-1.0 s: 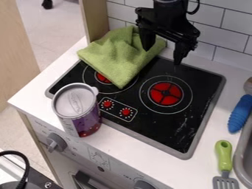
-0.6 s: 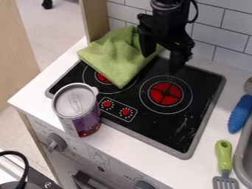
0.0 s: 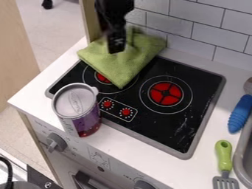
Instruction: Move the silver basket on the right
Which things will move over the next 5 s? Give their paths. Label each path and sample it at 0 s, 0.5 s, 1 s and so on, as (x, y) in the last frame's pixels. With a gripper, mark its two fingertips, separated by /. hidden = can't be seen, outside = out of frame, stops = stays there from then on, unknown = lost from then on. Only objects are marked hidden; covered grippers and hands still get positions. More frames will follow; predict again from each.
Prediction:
silver can with purple label: (78, 110) (78, 110) (78, 110) (78, 110) (78, 110) (80, 110) (82, 110) (86, 111) (91, 112) (105, 116) (120, 120)
black robot gripper: (110, 35)/(116, 53) (89, 34)/(83, 55) (78, 35)/(63, 58) (61, 44)/(45, 67) (52, 57)/(32, 81) (61, 69)/(41, 94) (70, 82)/(51, 108) (77, 89)/(58, 116) (83, 93)/(65, 120) (99, 97)/(78, 125) (114, 101)/(92, 129)

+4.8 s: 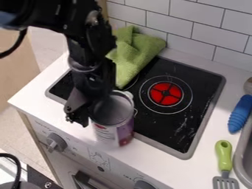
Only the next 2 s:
silver can with purple label: (112, 118) (131, 123) (155, 121) (168, 118) (172, 116)
black robot gripper: (108, 99)/(85, 127) (124, 105)/(103, 133) (148, 104)/(127, 132) (161, 100)/(140, 128) (165, 97)/(143, 125)

